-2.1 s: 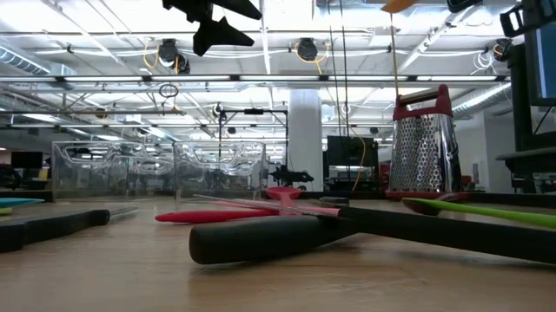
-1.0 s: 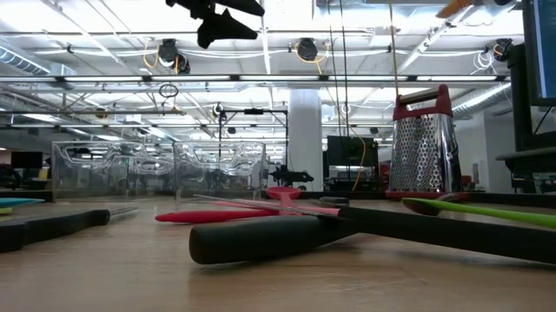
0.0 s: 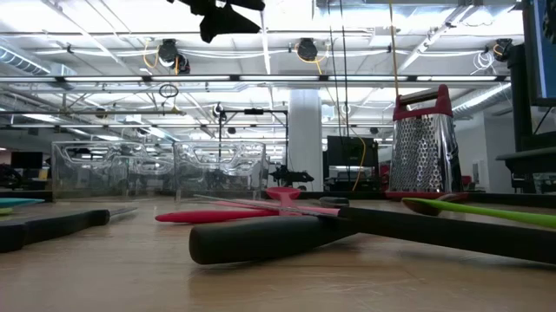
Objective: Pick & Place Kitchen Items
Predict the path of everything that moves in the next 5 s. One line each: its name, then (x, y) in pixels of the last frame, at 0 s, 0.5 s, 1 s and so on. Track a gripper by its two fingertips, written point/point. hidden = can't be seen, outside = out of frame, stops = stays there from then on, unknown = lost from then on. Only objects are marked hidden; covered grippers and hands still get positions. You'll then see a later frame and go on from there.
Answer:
robot's left gripper: (260, 28)/(264, 7) (261, 26)/(264, 4) (261, 26)/(264, 3) (261, 25)/(264, 3) (261, 26)/(264, 2) (260, 27)/outside (255, 33)/(266, 9) (253, 35)/(266, 11) (255, 26)/outside (260, 41)/(279, 3) (133, 98)/(174, 70)

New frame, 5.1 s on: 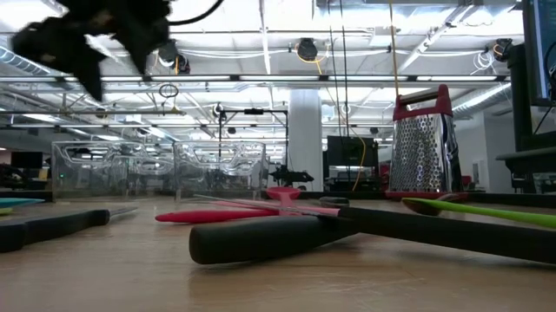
teal spatula: (14, 202) (14, 202) (14, 202) (14, 202) (25, 174) (52, 104) (79, 35) hidden hidden hidden hidden
robot's left gripper: (96, 104)/(136, 78) outside outside outside outside outside outside outside outside outside outside

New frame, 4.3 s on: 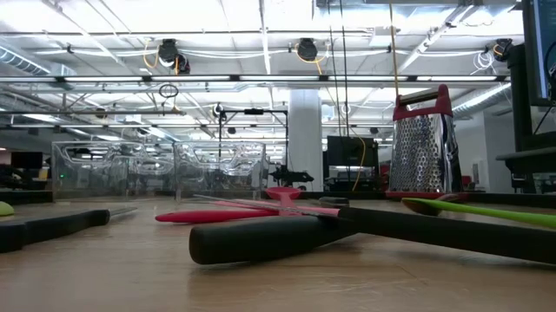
teal spatula: hidden hidden hidden hidden hidden hidden hidden (380, 7) (409, 10) (448, 7) (444, 6)
robot's left gripper: outside outside outside outside outside outside outside outside (316, 54)/(327, 27) (309, 68)/(319, 47) (312, 64)/(317, 37)
robot's right gripper: outside outside outside outside outside outside outside outside/(346, 1) (388, 21)/(389, 24) (436, 30)/(437, 33) (473, 10)/(474, 14)

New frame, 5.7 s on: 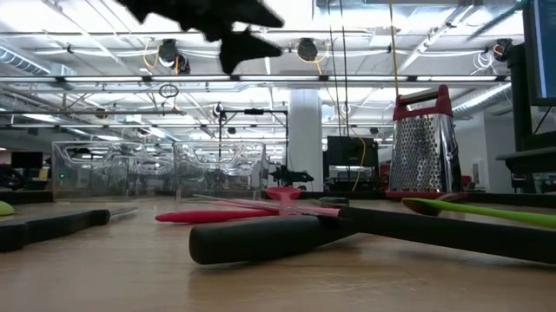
robot's left gripper: (277, 55)/(276, 28) (222, 44)/(217, 19) (205, 39)/(198, 13) (205, 36)/(196, 10) (205, 36)/(196, 10) (205, 36)/(197, 9) (205, 36)/(197, 9) (205, 36)/(197, 10) (205, 37)/(197, 10) (204, 39)/(198, 7) (205, 42)/(201, 11)

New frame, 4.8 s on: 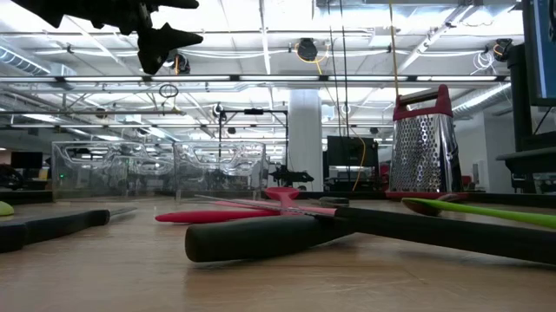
robot's left gripper: (203, 39)/(198, 6) (206, 47)/(205, 18) (204, 46)/(204, 15) (201, 45)/(202, 13) (200, 47)/(203, 16) (199, 51)/(202, 21) (196, 58)/(199, 29) stops
robot's right gripper: outside outside outside (392, 17)/(392, 17) (415, 116)/(415, 116) (434, 159)/(433, 163) (456, 176)/(457, 190) (446, 171)/(449, 189) (457, 189)/(460, 204) (452, 198)/(458, 214) (453, 203)/(460, 216)

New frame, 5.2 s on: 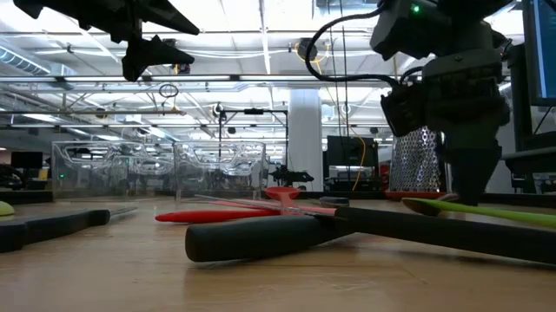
lime green spatula: (488, 211) (488, 211) (488, 211) (493, 212) (481, 212) (470, 206) (464, 178) (451, 107) hidden hidden hidden
brown spoon: (432, 204) (432, 204) (432, 204) (436, 204) (407, 201) (365, 196) (374, 203) (387, 207) stops
robot's right gripper: (458, 207)/(465, 221) (459, 225)/(471, 237) (454, 229)/(467, 238) (455, 233)/(464, 237) (439, 230)/(443, 232) (437, 227)/(439, 228) (430, 195)/(431, 195) (392, 121)/(392, 121) (361, 13)/(361, 13) outside outside

